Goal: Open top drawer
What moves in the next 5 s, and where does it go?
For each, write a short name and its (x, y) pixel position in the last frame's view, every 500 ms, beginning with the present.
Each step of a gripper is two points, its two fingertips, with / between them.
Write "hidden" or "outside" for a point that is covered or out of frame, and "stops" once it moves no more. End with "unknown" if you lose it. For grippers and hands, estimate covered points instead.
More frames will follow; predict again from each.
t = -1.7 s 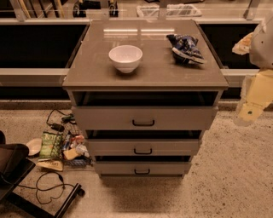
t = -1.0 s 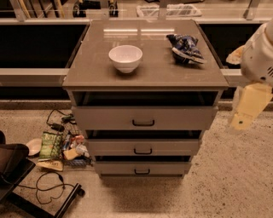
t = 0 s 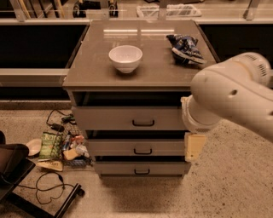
grey drawer with black handle: (145, 112) (145, 112) (145, 112) (145, 112) (145, 112) (145, 112) (145, 112) (145, 115) (145, 119) stops
robot gripper with yellow fingers: (189, 162)/(182, 100) (186, 159)/(180, 101) (184, 156)/(179, 102) (184, 151)/(179, 102) (183, 146)/(179, 102) (182, 143)/(179, 103) (180, 142)/(179, 105) (185, 135)/(183, 117) (189, 134)/(187, 124) (190, 141)/(187, 124) (191, 148)/(187, 124)

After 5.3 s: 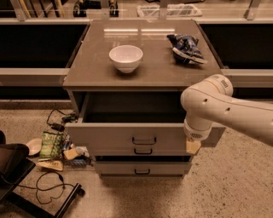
grey drawer with black handle: (145, 120) (145, 122) (145, 123) (145, 125) (145, 129) (145, 134) (145, 138) stops
robot gripper with yellow fingers: (191, 153)/(188, 124) (191, 158)/(188, 125) (191, 163)/(189, 127) (192, 166)/(190, 131) (195, 166)/(193, 142) (198, 167)/(195, 152) (198, 174)/(197, 160) (198, 172)/(196, 159) (197, 170)/(196, 158) (194, 177)/(195, 151) (194, 186)/(195, 147)

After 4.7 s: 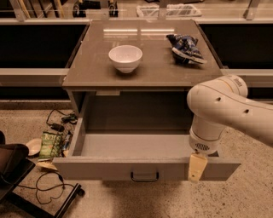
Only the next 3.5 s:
grey drawer with black handle: (145, 137) (145, 137) (146, 139) (146, 142) (146, 144) (146, 147) (146, 151) (146, 153)
robot gripper with yellow fingers: (193, 182)/(194, 147) (195, 188)/(196, 147) (200, 198)/(201, 159) (208, 203)/(208, 174) (211, 199)/(211, 178) (214, 200)/(213, 183) (214, 201)/(213, 187) (214, 203)/(213, 189)

